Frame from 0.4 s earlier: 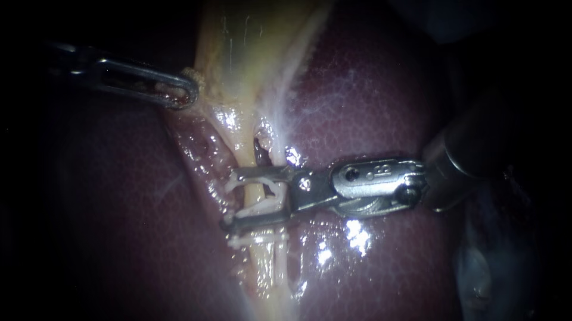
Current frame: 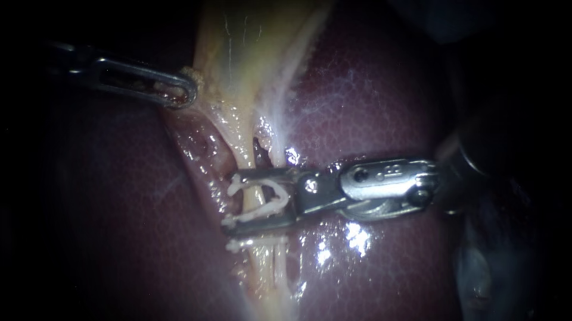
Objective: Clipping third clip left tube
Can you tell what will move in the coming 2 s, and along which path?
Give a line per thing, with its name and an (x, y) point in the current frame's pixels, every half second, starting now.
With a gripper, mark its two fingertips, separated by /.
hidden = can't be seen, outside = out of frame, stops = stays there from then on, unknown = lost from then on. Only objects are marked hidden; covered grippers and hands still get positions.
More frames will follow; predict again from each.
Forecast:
white surgical clip: (258, 199) (303, 190) (288, 186) (268, 176) (248, 165)
right gripper: (235, 176)/(223, 229) (275, 167)/(271, 225) (265, 169)/(257, 214) (241, 161)/(236, 200) (218, 152)/(215, 186)

